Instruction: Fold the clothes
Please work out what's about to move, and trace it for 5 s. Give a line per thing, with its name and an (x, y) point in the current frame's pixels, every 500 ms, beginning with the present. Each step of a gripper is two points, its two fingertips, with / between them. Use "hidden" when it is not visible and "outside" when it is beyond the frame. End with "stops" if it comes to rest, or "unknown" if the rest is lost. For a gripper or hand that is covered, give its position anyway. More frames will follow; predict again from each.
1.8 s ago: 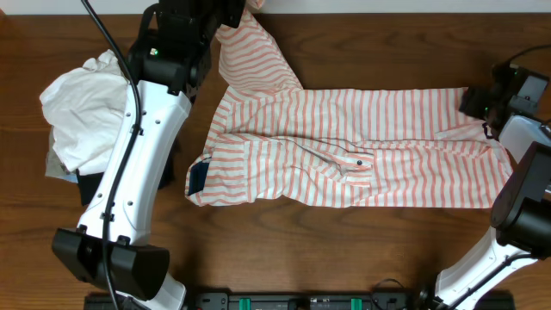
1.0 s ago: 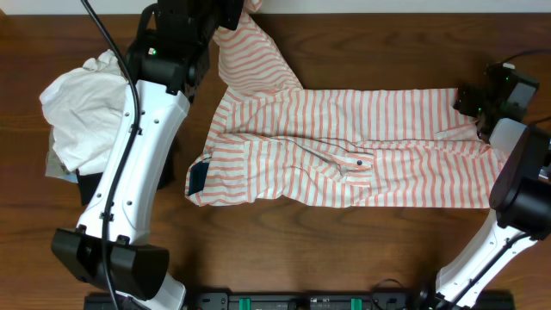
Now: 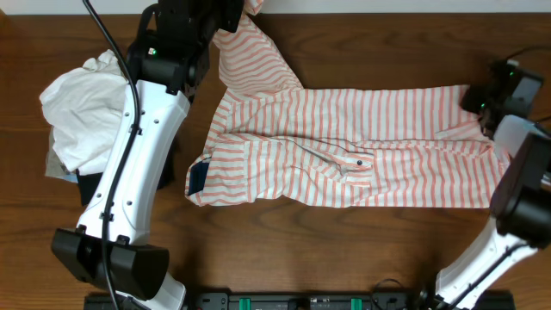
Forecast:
pink and white striped shirt: (337, 139) (345, 137) (327, 146) (324, 151) (327, 155) (332, 157) (335, 158) (344, 160) stops
robot's left gripper: outside outside (177, 12)/(178, 12) (216, 27)/(217, 28) (215, 51)/(216, 52) (216, 60)/(217, 60) (235, 66)/(236, 66) (311, 69)/(312, 69) (339, 67)/(340, 67) (341, 72)/(342, 72) (347, 81)/(348, 81)
robot's right gripper: (475, 87)/(475, 87) (491, 79)/(491, 79) (482, 108)/(482, 108) (491, 125)/(491, 125) (496, 137)/(496, 137) (496, 143)/(506, 147) (482, 137)/(493, 142) (439, 104)/(454, 107) (383, 124)/(396, 112) (366, 131)/(381, 105) (370, 114)/(392, 82)

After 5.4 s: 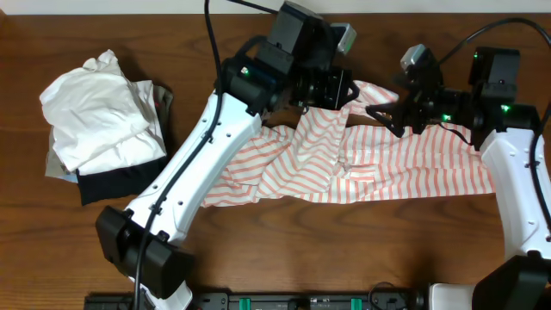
pink and white striped shirt: (347, 161) (350, 161) (360, 158) (362, 158) stops
robot's left gripper: (358, 89)/(359, 90) (350, 96)/(353, 97) (300, 101)/(304, 102) (273, 110)/(275, 111) (241, 137)/(260, 137) (226, 150)/(251, 137) (228, 155)/(251, 141) (240, 155)/(241, 155) (247, 160)/(248, 159) (251, 178)/(251, 178) (245, 198)/(246, 198)
robot's right gripper: (367, 109)/(387, 81) (393, 90)/(393, 90) (450, 88)/(451, 88) (473, 97)/(475, 97) (474, 99)/(476, 98) (474, 100)/(476, 100) (474, 100)/(476, 100) (474, 100)/(476, 100) (476, 100)/(477, 100) (485, 101)/(486, 101) (497, 104)/(499, 104)

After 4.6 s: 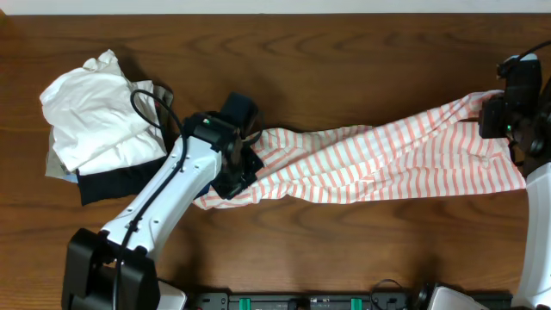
robot's left gripper: (250, 184)/(251, 183) (245, 196)/(246, 195) (252, 163)/(253, 163) (262, 130)/(263, 129) (256, 137)/(257, 136) (258, 154)/(259, 154) (263, 167)/(264, 166) stops
robot's right gripper: (488, 102)/(490, 102) (498, 105)/(500, 105) (497, 109)/(499, 109) (497, 109)/(499, 109) (498, 109)/(500, 109) (497, 110)/(499, 110) (510, 117)/(512, 118) (508, 129)/(510, 129) (513, 133)/(516, 134) (528, 121)/(543, 125) (467, 117)/(469, 117)

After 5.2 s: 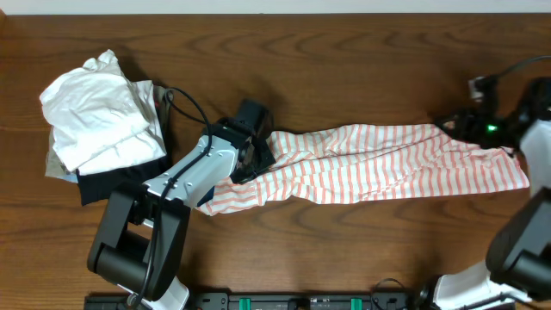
pink and white striped shirt: (364, 164) (364, 164) (364, 164) (364, 164) (373, 159) (383, 154) (389, 150) (390, 149) (390, 148) (390, 148) (383, 148)
robot's left gripper: (264, 168)/(265, 168) (264, 168)/(265, 167) (264, 168)/(265, 167) (264, 168)/(265, 167) (264, 170)/(265, 169) (256, 164)/(258, 164) (258, 143)/(259, 142) (301, 132)/(301, 132) (300, 149)/(301, 149) (296, 152)/(297, 152) (286, 154)/(287, 154)
robot's right gripper: (431, 120)/(433, 121) (338, 131)/(338, 131) (299, 153)/(299, 153) (312, 175)/(314, 174) (339, 174)/(341, 174) (360, 167)/(363, 167) (359, 166)/(363, 167) (360, 159)/(364, 160) (355, 133)/(359, 132) (337, 147)/(340, 146) (352, 144)/(356, 144)

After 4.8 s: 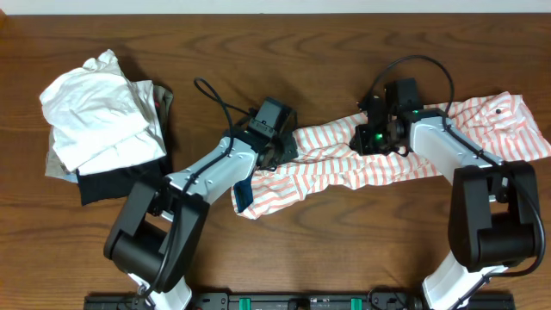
pink and white striped shirt: (390, 148) (373, 147) (350, 145) (350, 145) (351, 145) (351, 145) (351, 145) (350, 145) (348, 145) (347, 145) (342, 145)
robot's left gripper: (288, 152)/(289, 152) (264, 143)/(267, 142) (233, 123)/(237, 121) (221, 122)/(225, 120) (220, 123)/(226, 120) (219, 125)/(226, 122) stops
robot's right gripper: (351, 144)/(355, 144) (354, 144)/(358, 144) (351, 140)/(357, 141) (379, 134)/(389, 137) (419, 127)/(434, 134) (470, 106)/(509, 117) (501, 135)/(541, 149) (480, 141)/(513, 155) (464, 128)/(493, 139) (461, 121)/(486, 133) (458, 127)/(460, 128)

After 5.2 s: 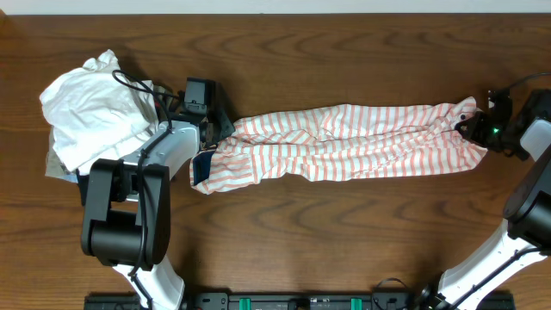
pink and white striped shirt: (339, 145) (369, 148) (373, 150) (353, 151) (344, 151) (342, 151) (342, 151) stops
robot's left gripper: (219, 129)/(225, 126) (233, 127)/(239, 124) (231, 114)/(239, 111) stops
robot's right gripper: (459, 128)/(459, 128) (497, 131)/(497, 132) (499, 134)/(499, 134) (430, 129)/(430, 129) (392, 129)/(396, 129) (360, 135)/(379, 131) (375, 127)/(397, 124) (336, 140)/(356, 134) (330, 141)/(351, 134) (361, 115)/(372, 113) (330, 138)/(343, 135)

